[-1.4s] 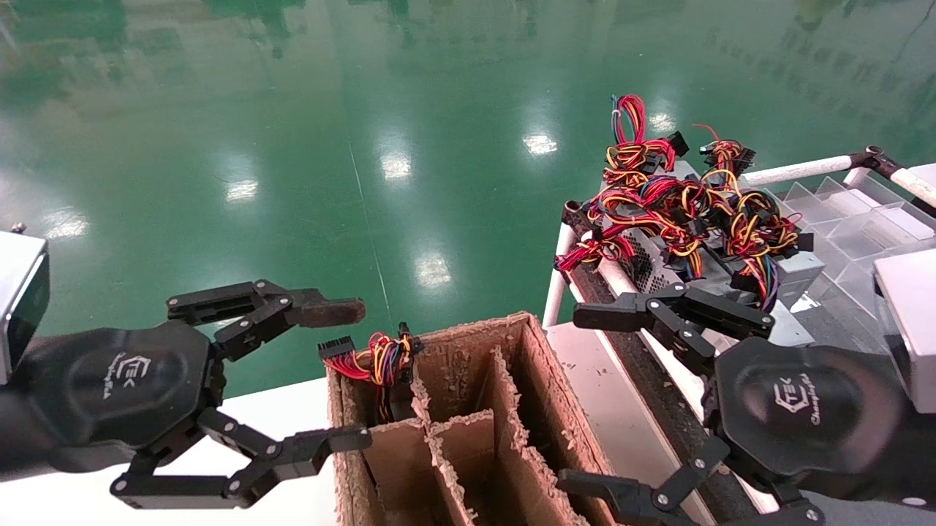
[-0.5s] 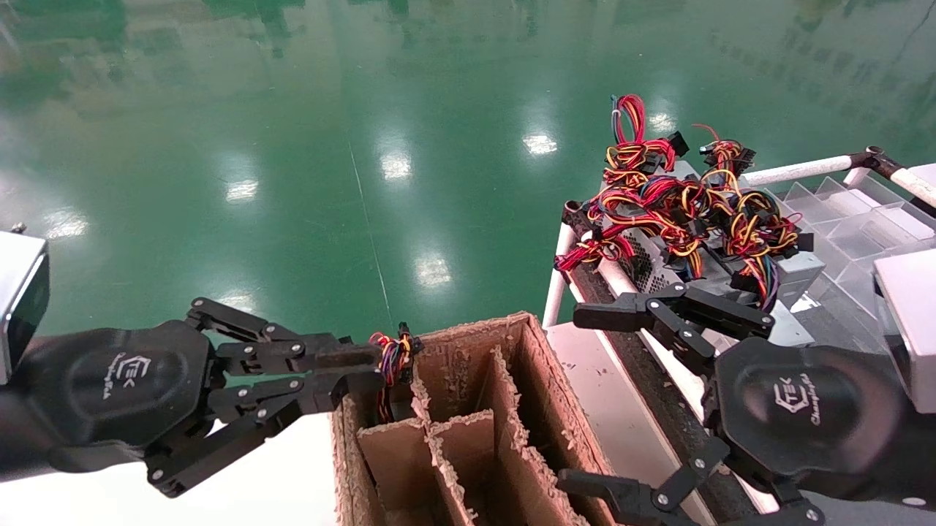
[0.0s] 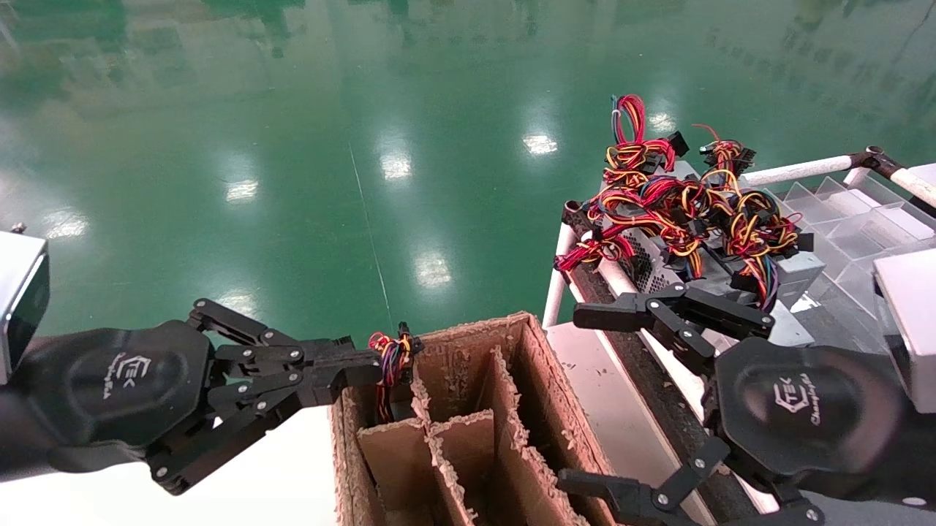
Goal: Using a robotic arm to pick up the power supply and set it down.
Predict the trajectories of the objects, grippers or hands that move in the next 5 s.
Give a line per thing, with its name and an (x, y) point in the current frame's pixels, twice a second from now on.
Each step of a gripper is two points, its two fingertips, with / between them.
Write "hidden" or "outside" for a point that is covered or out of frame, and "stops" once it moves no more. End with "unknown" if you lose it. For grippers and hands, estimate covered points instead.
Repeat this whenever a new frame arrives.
grey power supply with colored cables: (385, 406) (385, 406) (385, 406) (385, 406) (385, 406) (380, 409) (383, 382) (389, 347) (421, 288) (559, 127) (767, 58)
robot's left gripper: (384, 369)/(384, 360) (384, 379)/(382, 350) (378, 411)/(372, 324) (363, 444)/(357, 303) (357, 454)/(351, 297) stops
robot's right gripper: (584, 474)/(590, 351) (533, 424)/(551, 326) (463, 405)/(488, 330) (390, 395)/(419, 335) (380, 403)/(405, 350) (378, 403)/(394, 370) (377, 388)/(384, 374) (382, 331)/(386, 323) (440, 174)/(446, 167) outside outside

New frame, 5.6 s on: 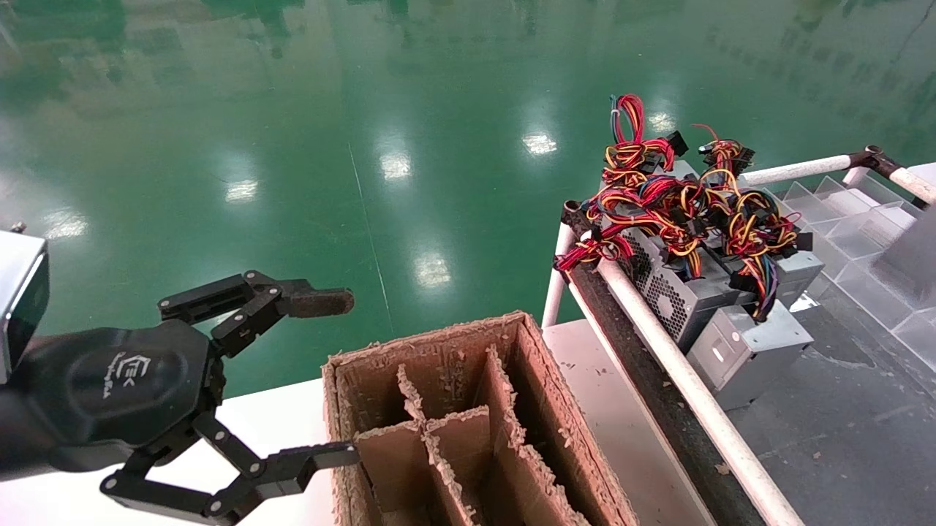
grey power supply with colored cables: (927, 248) (832, 300) (809, 294) (815, 298) stops
robot's right gripper: outside outside (864, 204)/(871, 199) (874, 222)/(890, 211) (896, 229)/(932, 205) (912, 165)/outside (861, 163)/(907, 116) (777, 210)/(812, 151) (690, 294)/(711, 216) (610, 437)/(616, 322) (586, 507)/(586, 370)

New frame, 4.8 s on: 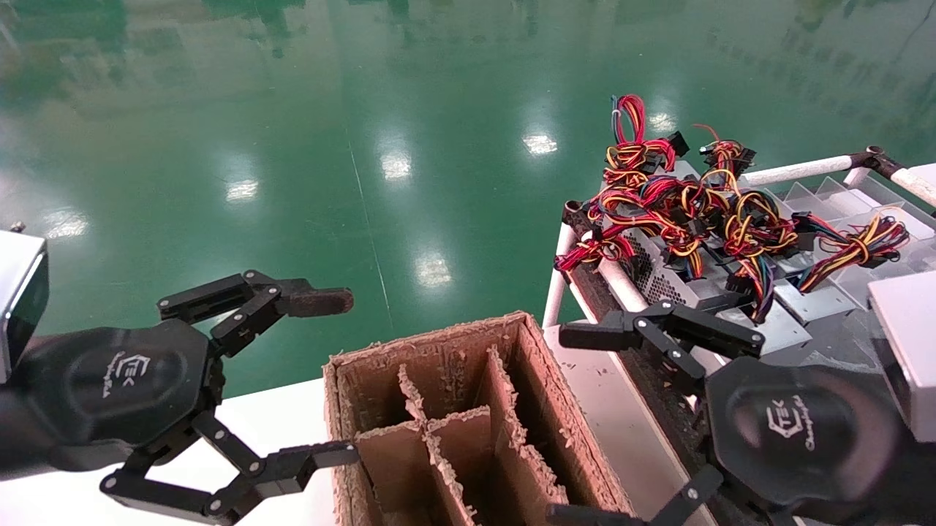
robot's right gripper: (587, 504)/(588, 368) (589, 494)/(591, 361) (592, 486)/(595, 356) stops

